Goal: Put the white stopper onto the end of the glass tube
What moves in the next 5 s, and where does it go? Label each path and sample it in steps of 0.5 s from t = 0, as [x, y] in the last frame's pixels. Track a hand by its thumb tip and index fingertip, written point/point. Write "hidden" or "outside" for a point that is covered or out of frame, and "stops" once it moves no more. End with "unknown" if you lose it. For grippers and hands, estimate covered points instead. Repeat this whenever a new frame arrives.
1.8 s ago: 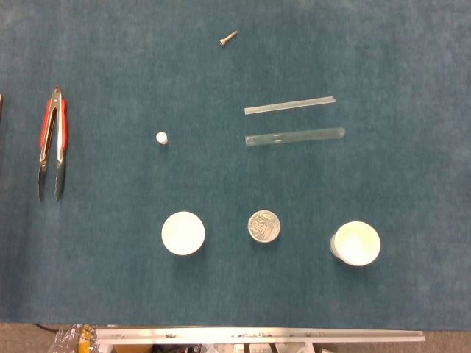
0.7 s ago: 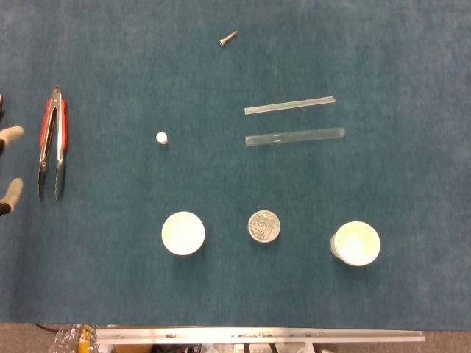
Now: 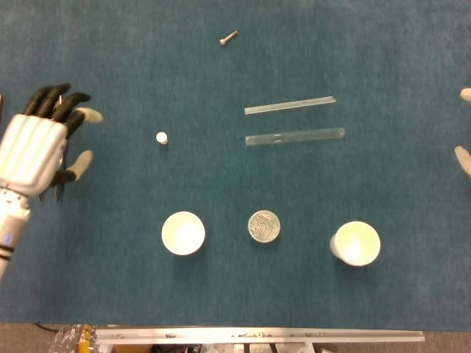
white stopper: [162, 138] [162, 138] [162, 138] [162, 138] [162, 138] [162, 138] [162, 138] [163, 139] [162, 137] [143, 128] [133, 128]
left robot hand: [89, 153]/[100, 119] [127, 140]/[138, 114] [145, 141]/[155, 120] [159, 146]/[168, 125] [163, 148]/[171, 129] [163, 147]/[169, 131] [162, 146]/[168, 131] [162, 145]/[167, 133] [161, 143]/[166, 132] [142, 135]/[146, 121] [132, 135]/[136, 122]
right robot hand: [457, 149]/[463, 93] [462, 147]/[468, 93] [469, 146]/[470, 94] outside outside outside outside outside outside [435, 135]/[429, 93] [371, 139]/[365, 111]

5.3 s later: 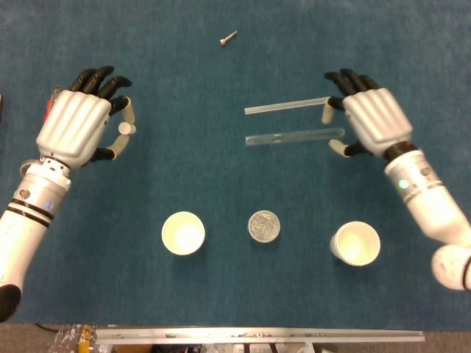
white stopper: [127, 129] [124, 131] [126, 133] [126, 134] [123, 134] [122, 129] [126, 120] [127, 112] [132, 111] [154, 112] [168, 112]
glass test tube: [295, 137] [295, 137] [295, 137] [295, 137] [295, 136] [288, 132] [271, 127] [251, 128] [230, 128] [219, 129] [213, 128]
left robot hand: [126, 136]/[130, 122] [123, 138]/[128, 124] [124, 140]/[129, 126] [125, 140]/[130, 127] [122, 140]/[127, 127] [121, 136]/[126, 122] [124, 128]/[128, 112] [125, 120]/[130, 104] [131, 119]/[135, 103] [151, 120]/[157, 104] [165, 120]/[170, 104]
right robot hand: [332, 142]/[326, 121] [305, 144]/[298, 126] [299, 143]/[292, 126] [298, 143]/[293, 128] [295, 143]/[291, 130] [288, 139]/[284, 126] [271, 134]/[267, 121] [250, 135]/[247, 121] [231, 136]/[228, 122] [220, 137]/[218, 123] [215, 138]/[212, 123]

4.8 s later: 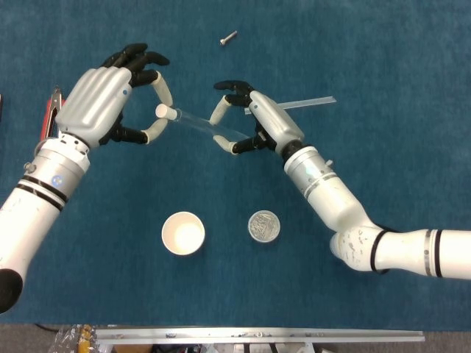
white stopper: [166, 113] [170, 111] [170, 113] [171, 115] [174, 116] [167, 130] [193, 144] [214, 163] [220, 169] stops
glass test tube: [214, 129] [212, 128] [211, 128] [210, 128] [211, 128] [217, 130] [244, 135] [262, 147] [265, 148] stops
left robot hand: [163, 121]/[169, 104] [167, 118]/[172, 103] [168, 121]/[173, 105] [169, 122]/[174, 107] [173, 124]/[177, 109] [160, 123]/[172, 67] [122, 114]/[136, 48] [93, 113]/[106, 46] [85, 117]/[96, 50] [58, 116]/[65, 50] outside
right robot hand: [216, 138]/[213, 123] [214, 138]/[211, 124] [214, 138]/[211, 123] [212, 138]/[209, 123] [211, 136]/[208, 122] [219, 138]/[216, 124] [246, 142]/[242, 129] [264, 153]/[259, 141] [279, 151]/[266, 124] [349, 128]/[336, 86] outside

